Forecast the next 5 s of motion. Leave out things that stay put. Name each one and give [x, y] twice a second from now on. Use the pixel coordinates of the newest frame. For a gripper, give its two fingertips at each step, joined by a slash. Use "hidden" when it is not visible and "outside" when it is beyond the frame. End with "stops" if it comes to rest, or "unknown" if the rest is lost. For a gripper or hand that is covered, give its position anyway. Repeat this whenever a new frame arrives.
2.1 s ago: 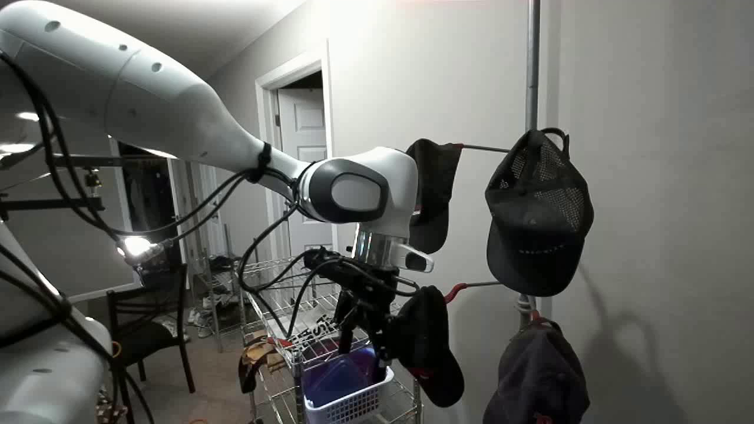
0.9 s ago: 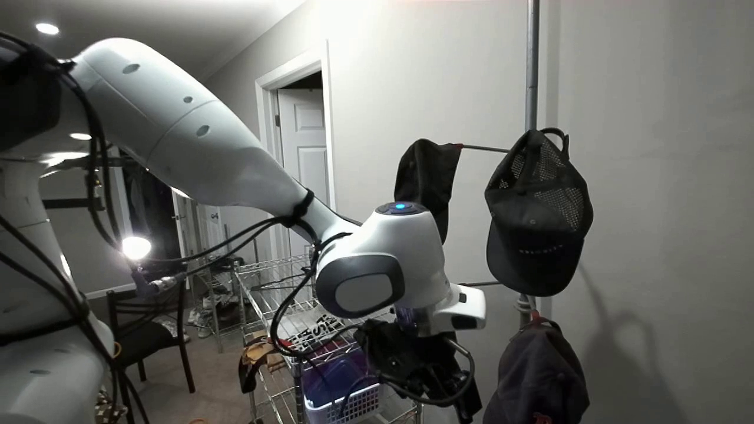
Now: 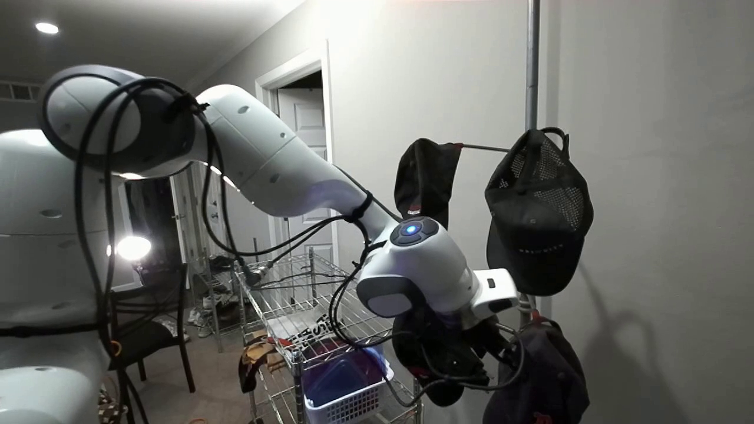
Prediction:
navy cap with red B logo: [537, 384] [537, 384] [545, 385] [548, 383] [547, 380] [536, 380] [489, 397] [441, 411] [370, 385] [312, 360] [291, 340]
gripper: [523, 379]/[483, 357] [555, 384]/[510, 364] [553, 383]/[525, 371] [540, 378]/[534, 375] [536, 383]/[534, 382] [530, 357]/[528, 356] outside outside [374, 367]/[373, 367] [319, 324]/[318, 324] [289, 307]/[288, 307]

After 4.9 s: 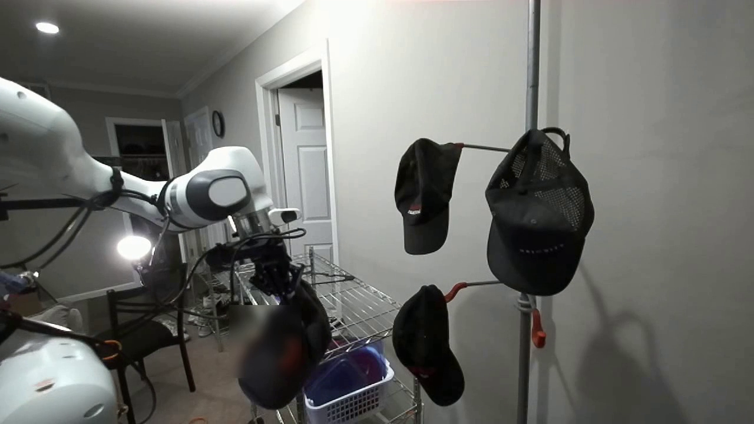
navy cap with red B logo: [285, 346] [307, 324] [316, 319] [323, 314] [329, 311] [331, 315] stops
gripper: [292, 310]/[290, 310] [296, 295]/[295, 295] [308, 283]/[308, 283] [309, 281]/[308, 282] [317, 281]/[316, 281] [319, 281]/[315, 282] [327, 288]/[312, 289] [342, 293]/[319, 296] [363, 292]/[338, 296] [391, 305]/[363, 308] [422, 317]/[390, 319]

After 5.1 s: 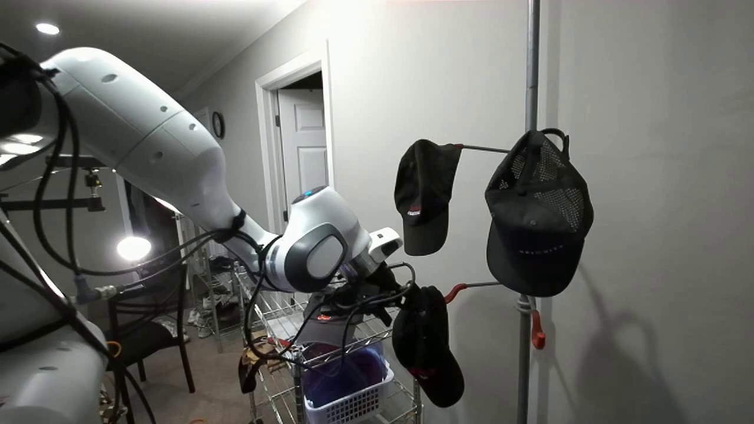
black cap with red lettering: [428, 345] [428, 345] [428, 345] [428, 345] [428, 345] [427, 345] [425, 343] [425, 342] [430, 345] [431, 360] [421, 354]
gripper: [424, 321]/[391, 323] [413, 326]/[379, 326] [428, 330]/[391, 328] [431, 330]/[393, 329] [429, 330]/[392, 327] [429, 334]/[393, 330] [426, 340]/[402, 337] [423, 342]/[417, 341] [430, 344]/[428, 344] [430, 333]/[429, 333] [414, 313]/[412, 313]

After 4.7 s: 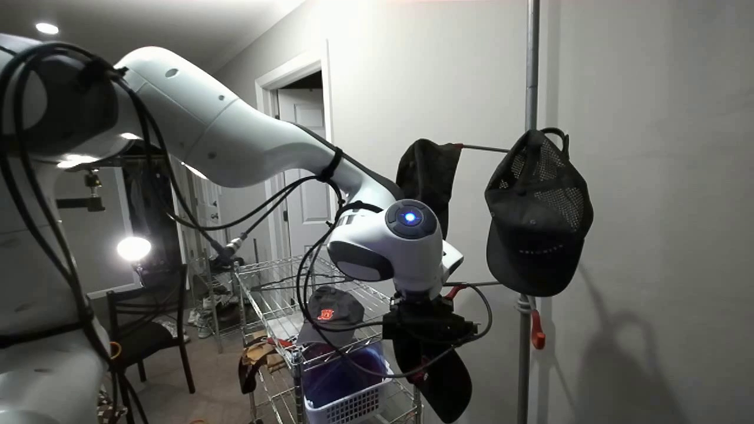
black cap with red lettering: [431, 360] [412, 348] [392, 336] [356, 316] [316, 302] [313, 298] [312, 295] [316, 295] [323, 294] [325, 305] [325, 305]
gripper: [423, 323]/[422, 323] [408, 304]/[406, 304] [386, 294]/[385, 294] [349, 277]/[347, 277] [312, 270]/[310, 270] [301, 258]/[299, 258] [317, 263]/[316, 264] [327, 267]/[326, 267] [337, 263]/[336, 263] [355, 264]/[342, 264] [363, 260]/[337, 264]

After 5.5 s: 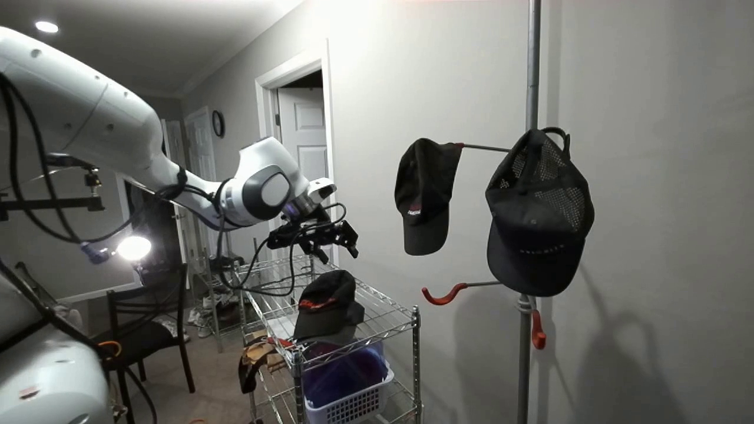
gripper: [355, 257]/[328, 262] [390, 243]/[362, 247] [433, 234]/[403, 236] [478, 190]/[443, 193] [490, 185]/[454, 183] [513, 184]/[476, 182] [522, 186]/[500, 184] [517, 185]/[514, 185] [512, 150]/[509, 151] [485, 96]/[482, 97] [477, 108]/[463, 114]

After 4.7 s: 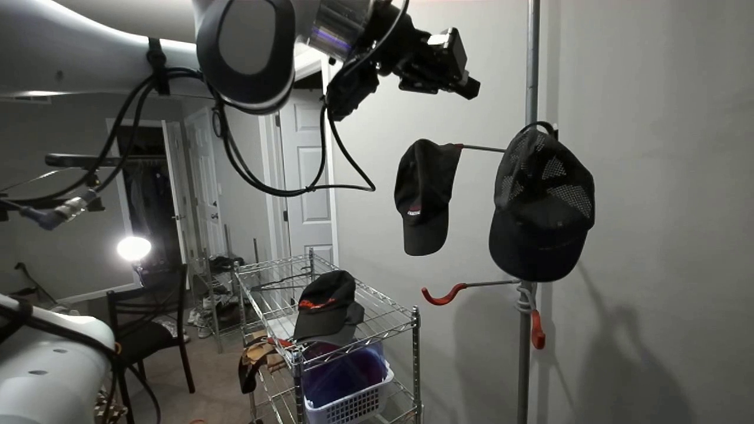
black mesh trucker cap: [542, 205] [535, 212] [526, 216] [527, 213] [536, 211] [537, 212] [529, 204] [522, 186] [514, 167] [479, 169] [430, 186]
gripper: [477, 92]/[475, 93] [483, 131]/[462, 137] [521, 180]/[480, 184] [540, 194]/[498, 197] [542, 184]/[499, 190] [529, 177]/[497, 183] [516, 179]/[506, 181] [516, 167]/[514, 167] [505, 126]/[503, 127] [475, 108]/[473, 109] [404, 144]/[402, 145]

